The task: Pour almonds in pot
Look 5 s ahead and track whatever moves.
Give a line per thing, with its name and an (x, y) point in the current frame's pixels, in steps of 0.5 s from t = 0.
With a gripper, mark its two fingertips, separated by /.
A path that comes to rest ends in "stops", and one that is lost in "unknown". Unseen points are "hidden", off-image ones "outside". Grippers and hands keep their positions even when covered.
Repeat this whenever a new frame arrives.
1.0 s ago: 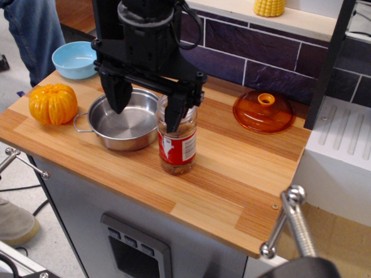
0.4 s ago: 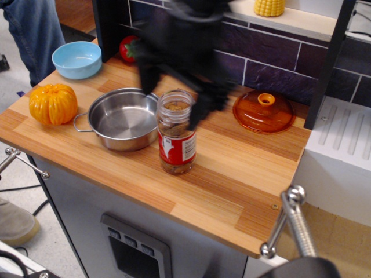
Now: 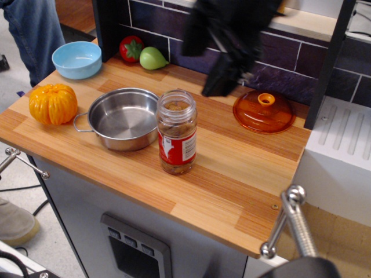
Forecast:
almond jar with red label: (177, 134) (177, 134) (177, 134) (171, 133) (165, 131) (159, 131) (151, 132) (141, 131) (139, 125) (166, 113) (175, 107)
steel pot: (125, 119) (125, 119) (125, 119) (125, 119) (125, 118) (125, 118) (124, 116) (122, 113) (123, 109) stops
black robot gripper: (208, 95)/(187, 54) (226, 121)/(223, 87) (216, 153)/(217, 112) (195, 148)/(198, 110) (173, 143)/(179, 107) (154, 140)/(162, 106) (137, 139)/(150, 104) (119, 132)/(138, 96) (118, 131)/(138, 93) (136, 113)/(154, 80) (143, 108)/(158, 80)

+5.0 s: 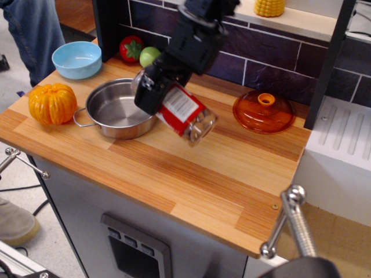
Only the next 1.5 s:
almond jar with red label: (175, 107) (172, 80) (168, 70) (169, 75)
black robot gripper: (143, 108)/(158, 80) (138, 90)/(155, 65) (136, 85)/(152, 60) (139, 92)/(155, 67)

